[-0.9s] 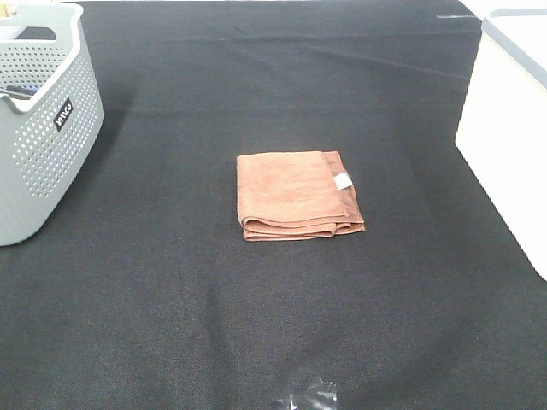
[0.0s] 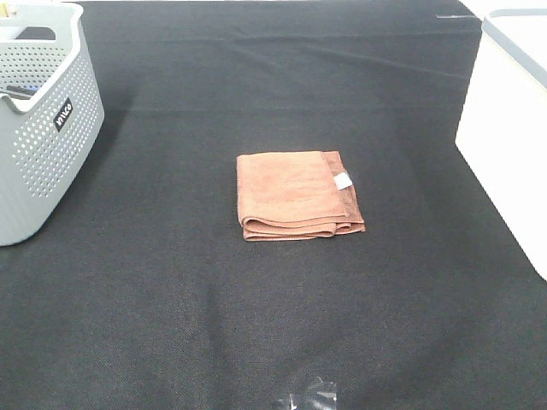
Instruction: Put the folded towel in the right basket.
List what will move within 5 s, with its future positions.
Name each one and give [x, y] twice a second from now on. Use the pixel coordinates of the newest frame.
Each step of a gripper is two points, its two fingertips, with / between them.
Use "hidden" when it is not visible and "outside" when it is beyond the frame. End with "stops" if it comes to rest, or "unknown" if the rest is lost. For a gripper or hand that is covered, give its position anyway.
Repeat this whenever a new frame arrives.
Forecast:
black robot gripper: outside outside outside outside outside outside outside outside [340, 104]/[399, 127] [331, 146]/[384, 166] [316, 169]/[366, 188]

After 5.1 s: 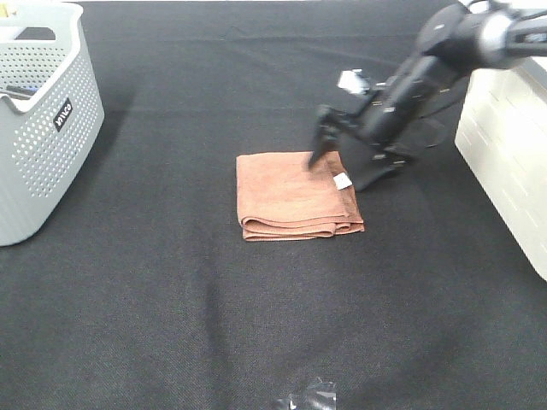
folded orange towel: [297, 196] [266, 198] [315, 169] hidden hidden hidden hidden hidden hidden hidden hidden
black robot gripper: [310, 167]/[360, 187] [251, 190]/[299, 195] [300, 145]/[329, 152] outside outside outside outside outside outside outside outside

